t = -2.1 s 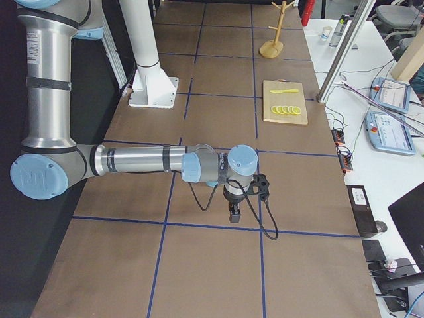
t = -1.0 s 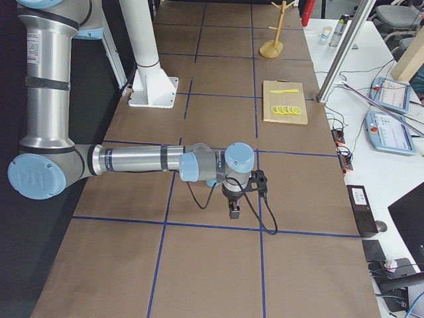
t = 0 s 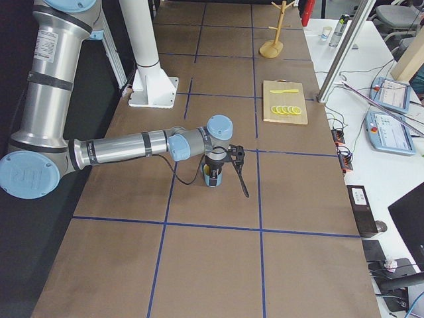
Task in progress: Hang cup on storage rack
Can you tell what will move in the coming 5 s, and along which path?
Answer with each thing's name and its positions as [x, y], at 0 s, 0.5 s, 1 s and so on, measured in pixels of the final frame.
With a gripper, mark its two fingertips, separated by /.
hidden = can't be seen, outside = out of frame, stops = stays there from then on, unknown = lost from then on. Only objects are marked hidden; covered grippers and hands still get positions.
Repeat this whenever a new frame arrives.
blue cup: [212, 176] [212, 176] [214, 170] [217, 161] [221, 149] [224, 109] [224, 97] [224, 90] stops
robot's right gripper: [213, 166]/[212, 184] [215, 166]/[212, 182] [212, 173]/[210, 185] [210, 179]/[210, 180] [219, 151]/[219, 152] [222, 110]/[221, 110] [221, 90]/[220, 90] stops

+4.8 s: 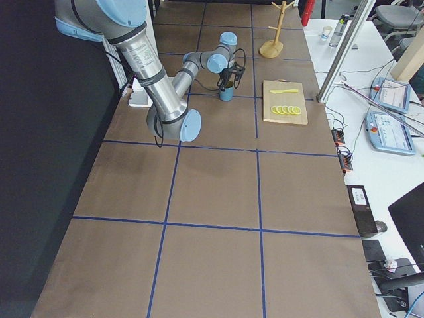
blue cup: [226, 91] [226, 91] [226, 91] [226, 91] [226, 91] [226, 91] [226, 91] [226, 91] [226, 91] [226, 91] [233, 84]
robot's left gripper: outside outside/[228, 2] [240, 6]/[232, 10] [238, 29]/[228, 31] [231, 51]/[220, 54] [228, 70]/[217, 74] [224, 76]/[213, 80] [224, 79]/[214, 82] [225, 80]/[216, 83] [222, 82]/[218, 84] [221, 82]/[218, 83]
robot's right gripper: [223, 90]/[222, 90] [225, 82]/[221, 88] [230, 78]/[222, 90] [235, 82]/[226, 94] [238, 87]/[229, 99] [239, 87]/[230, 99] [239, 88]/[230, 100] [240, 92]/[230, 104] [244, 99]/[234, 111] stops

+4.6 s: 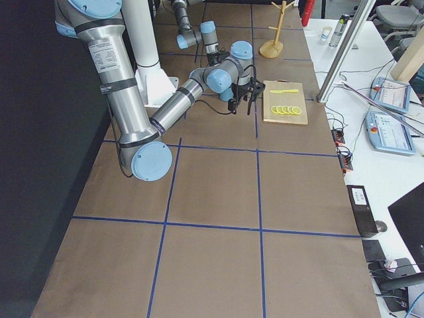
blue cup: [226, 91] [236, 82] [247, 72] [255, 64] [261, 57] [266, 50] [270, 42] [273, 33] [279, 25] [286, 19] [284, 18]
robot's left gripper: [222, 82]/[217, 84] [222, 81]/[219, 82] [236, 69]/[234, 70] [247, 59]/[246, 60] [252, 52]/[251, 53] [256, 49]/[256, 48] [259, 42]/[259, 41] [262, 33]/[263, 31] [267, 24]/[268, 21] [275, 20]/[277, 17] [275, 18]/[276, 15]

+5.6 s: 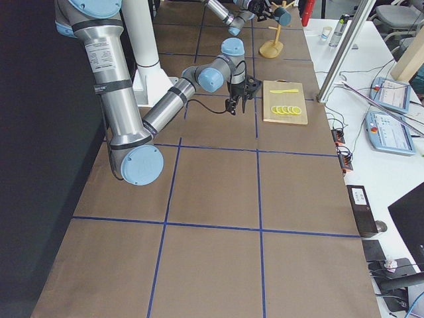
robot's left gripper: [272, 17]/[273, 14] [270, 17]/[271, 13] [273, 16]/[274, 13] [270, 17]/[272, 13] [269, 17]/[270, 14] [269, 18]/[270, 15] [269, 19]/[271, 13] [267, 22]/[272, 8] [267, 18]/[272, 4] [273, 8]/outside [269, 3]/outside

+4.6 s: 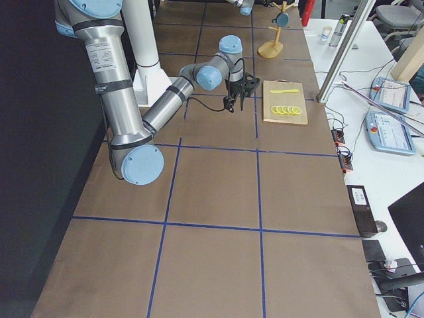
robot's left gripper: [273, 5]/outside outside outside outside outside outside outside outside outside outside outside
robot's right gripper: [242, 98]/[232, 111] [242, 99]/[232, 111] [244, 99]/[234, 113] [244, 100]/[234, 113] [247, 103]/[239, 117] [250, 117]/[245, 131] [253, 137]/[251, 153] [251, 153]/[251, 172] [243, 161]/[246, 180] [239, 168]/[243, 189] [234, 177]/[239, 199]

